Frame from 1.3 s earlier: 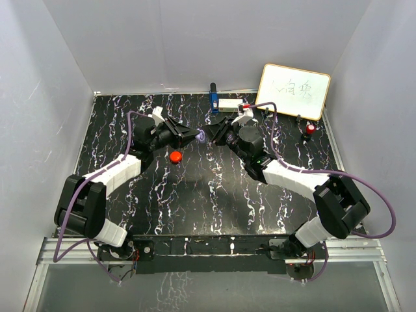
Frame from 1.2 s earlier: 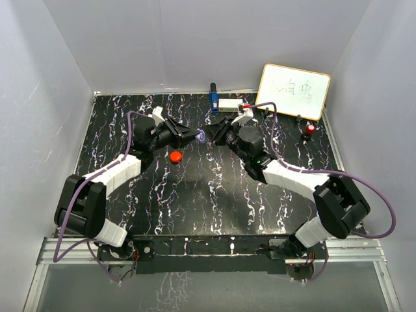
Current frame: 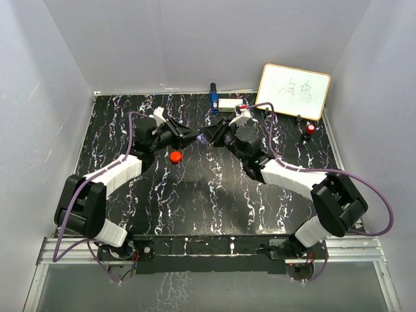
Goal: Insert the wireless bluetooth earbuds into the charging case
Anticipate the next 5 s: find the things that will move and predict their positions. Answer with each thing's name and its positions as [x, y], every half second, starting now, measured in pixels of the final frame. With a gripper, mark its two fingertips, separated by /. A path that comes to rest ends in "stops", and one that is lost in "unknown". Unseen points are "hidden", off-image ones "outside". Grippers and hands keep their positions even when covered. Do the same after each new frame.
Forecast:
purple charging case: [202, 138] [202, 138] [202, 138] [201, 138] [201, 138] [201, 138] [201, 137] [200, 137] [201, 135] [203, 126] [206, 123]
robot's left gripper: [199, 135]/[200, 133] [199, 135]/[200, 133] [199, 135]/[200, 133] [199, 134]/[200, 132] [198, 134]/[199, 132] [198, 134]/[199, 131] [198, 134]/[199, 131] [198, 133]/[199, 131] [198, 132]/[199, 130] [200, 124]/[201, 121] [203, 121]/[204, 118]
robot's right gripper: [202, 128]/[204, 128] [202, 129]/[204, 129] [201, 129]/[204, 129] [201, 128]/[204, 128] [202, 128]/[204, 128] [201, 128]/[204, 128] [201, 128]/[204, 128] [201, 128]/[205, 129] [201, 127]/[208, 128] [211, 126]/[228, 123] [207, 145]/[225, 138]

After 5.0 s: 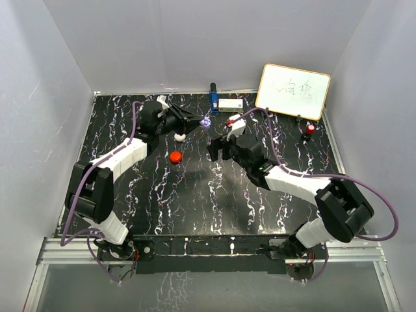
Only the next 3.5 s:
purple charging case: [205, 122] [207, 128] [206, 129] [206, 140] [206, 146] stops
robot's left gripper: [203, 121]/[204, 118] [205, 127]/[206, 124] [203, 130]/[204, 127] [203, 137]/[204, 135] [202, 146]/[204, 144] [202, 146]/[204, 143] [181, 142]/[196, 130] [134, 118]/[157, 107]
robot's right gripper: [207, 146]/[225, 138] [202, 140]/[220, 133] [205, 134]/[224, 129] [221, 138]/[242, 135] [227, 138]/[249, 136] [225, 140]/[247, 138] [224, 141]/[247, 139] [251, 136]/[271, 149]

